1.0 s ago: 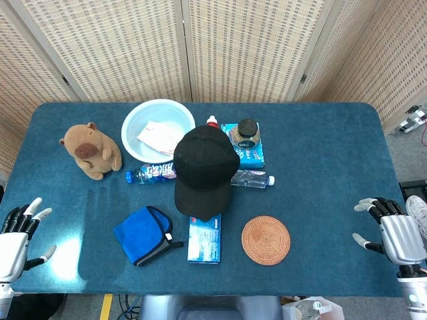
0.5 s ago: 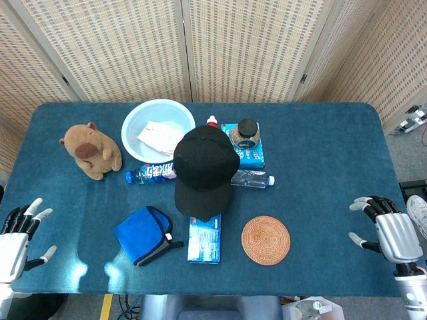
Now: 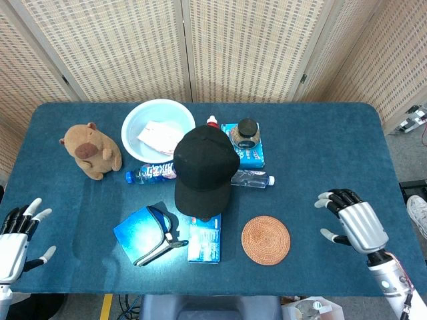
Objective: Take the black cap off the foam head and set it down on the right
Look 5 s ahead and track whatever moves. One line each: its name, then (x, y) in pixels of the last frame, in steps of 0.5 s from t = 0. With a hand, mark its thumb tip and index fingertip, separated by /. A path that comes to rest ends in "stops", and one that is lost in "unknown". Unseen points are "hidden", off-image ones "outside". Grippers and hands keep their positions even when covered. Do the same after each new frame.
black baseball cap: (205, 171) (205, 171) (205, 171) (205, 171) (205, 171) (203, 169) (202, 169) (204, 167) (203, 162) (202, 159) (201, 155)
right robot hand: (322, 231)/(316, 205) (275, 231)/(261, 209) (244, 222)/(230, 203) (229, 220)/(214, 204) (220, 216)/(206, 201) (211, 212)/(199, 201) (209, 211)/(197, 201) (209, 210)/(197, 201) (209, 202)/(198, 193) (209, 194)/(198, 186) (210, 183)/(199, 174)

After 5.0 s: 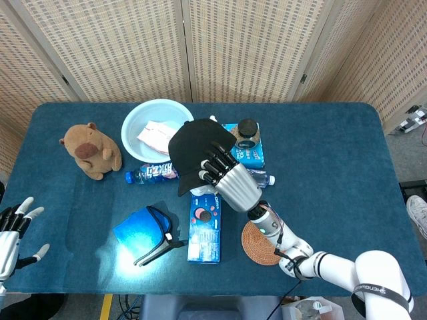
black baseball cap: (201, 155) (199, 151) (195, 136) (202, 115) (273, 103) (292, 129) (293, 144) (294, 152) (290, 156) (294, 163) (295, 166)
right robot hand: (210, 183)/(199, 174) (213, 171)/(203, 161) (216, 150)/(209, 139) (227, 136)/(221, 127) (290, 130)/(288, 119) (309, 151)/(308, 140) (310, 159)/(308, 150) (309, 165)/(308, 156) (310, 175)/(309, 166) (316, 191)/(313, 156) (332, 201)/(331, 158)

